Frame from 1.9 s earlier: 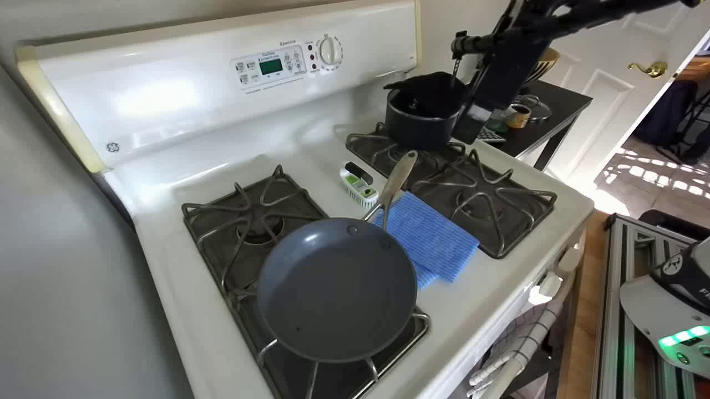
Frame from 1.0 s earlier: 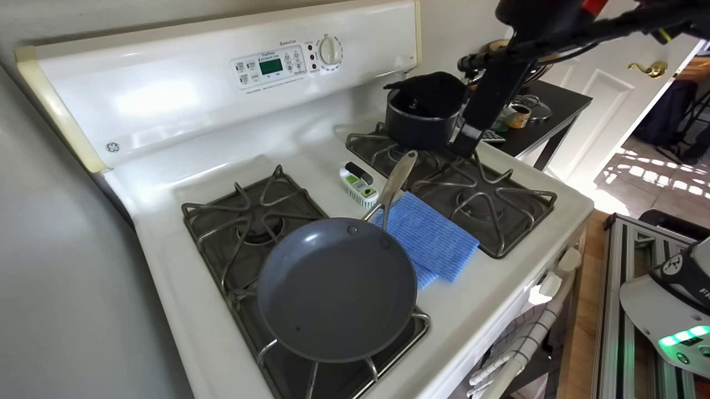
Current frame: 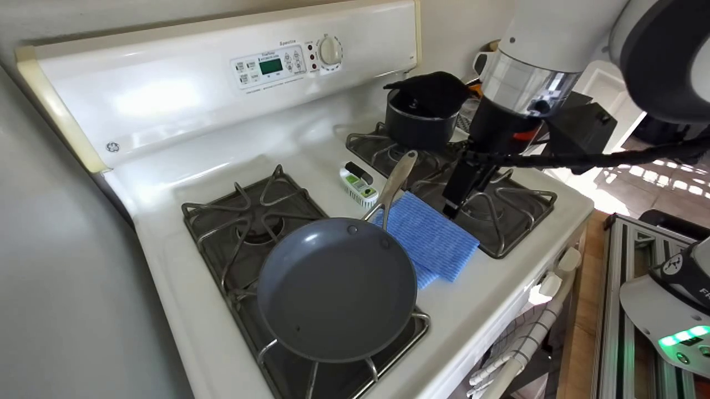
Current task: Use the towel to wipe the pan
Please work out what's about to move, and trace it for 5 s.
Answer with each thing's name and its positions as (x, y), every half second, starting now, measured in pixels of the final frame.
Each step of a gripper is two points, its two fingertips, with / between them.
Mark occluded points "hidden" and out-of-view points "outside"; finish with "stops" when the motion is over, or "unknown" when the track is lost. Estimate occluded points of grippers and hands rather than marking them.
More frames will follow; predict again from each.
blue striped towel: (425, 238) (425, 238) (425, 238) (425, 238) (428, 240) (431, 242) (430, 235) (415, 202) (398, 180) (369, 230) (346, 276)
gripper: (476, 190)/(450, 215) (457, 203)/(436, 231) (440, 208)/(423, 239) (428, 217)/(418, 251) (424, 225)/(418, 252) (421, 241)/(420, 245) (433, 246)/(433, 246) (440, 212)/(440, 212) (386, 181)/(386, 181) (340, 235)/(340, 235) (346, 282)/(346, 282)

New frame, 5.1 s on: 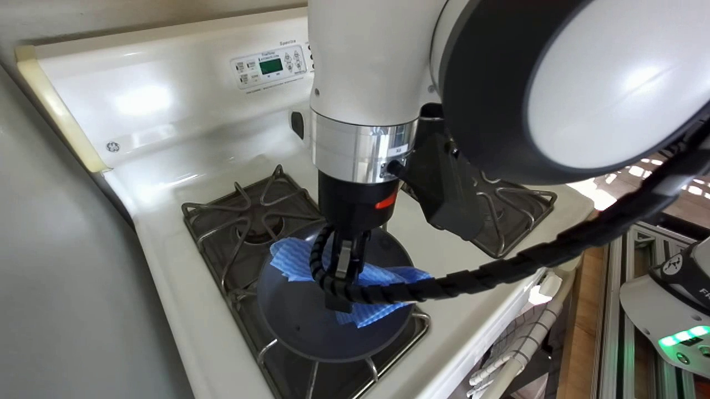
blue striped towel: (349, 282) (359, 289) (358, 297) (355, 303) (357, 304) (356, 305) (351, 307) (337, 310) (330, 309) stops
gripper: (349, 287)/(349, 287) (360, 291)/(360, 291) (360, 289)/(359, 293) (362, 263)/(354, 299) (360, 268)/(358, 276) (361, 274)/(361, 275) (365, 287)/(365, 287) (346, 298)/(346, 298) (315, 295)/(315, 295) (301, 290)/(301, 290) (321, 305)/(321, 305)

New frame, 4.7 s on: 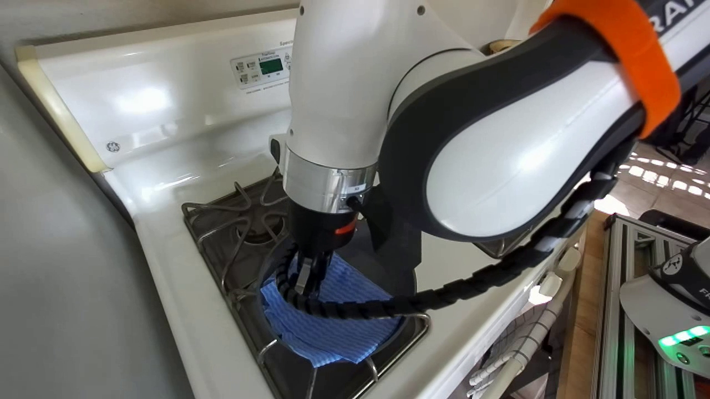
blue striped towel: (330, 309) (331, 312) (330, 315) (319, 316) (317, 314) (327, 316) (338, 311) (350, 303) (362, 296) (350, 299) (337, 301)
gripper: (310, 298)/(310, 298) (321, 306)/(321, 306) (309, 312)/(309, 312) (291, 310)/(291, 310) (284, 300)/(284, 300) (297, 311)/(297, 311) (300, 284)/(300, 284) (315, 270)/(315, 270) (333, 283)/(333, 283) (323, 302)/(323, 302) (297, 301)/(297, 301)

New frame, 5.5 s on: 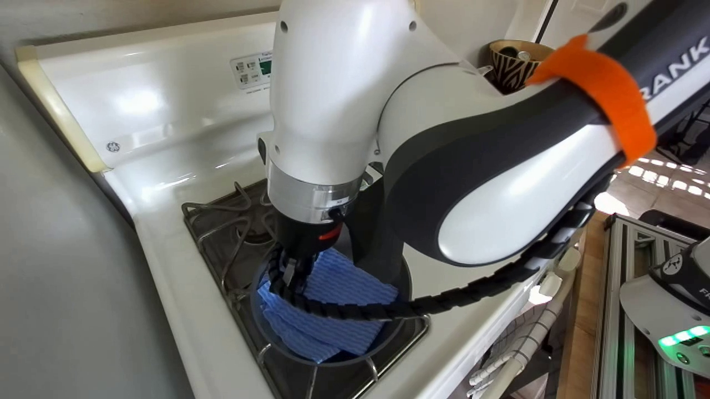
blue striped towel: (326, 304) (341, 301) (346, 301) (346, 302) (345, 302) (346, 297) (343, 280) (349, 252) (407, 208) (467, 186) (488, 189)
gripper: (298, 287)/(298, 287) (317, 284)/(317, 284) (322, 279)/(316, 297) (342, 259)/(327, 311) (346, 259)/(330, 312) (343, 266)/(332, 302) (335, 277)/(334, 278) (333, 247)/(333, 247) (395, 203)/(395, 203) (458, 182)/(458, 182) (476, 189)/(476, 189)

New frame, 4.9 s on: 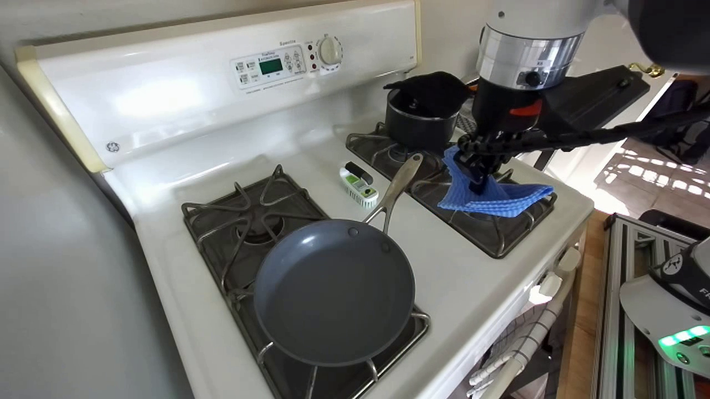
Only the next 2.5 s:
blue striped towel: (490, 188) (468, 202) (449, 215) (440, 237) (434, 251) (432, 254)
gripper: (478, 188)/(478, 188) (459, 201)/(459, 201) (438, 215)/(438, 215) (437, 225)/(431, 230) (444, 218)/(420, 238) (460, 190)/(431, 219)

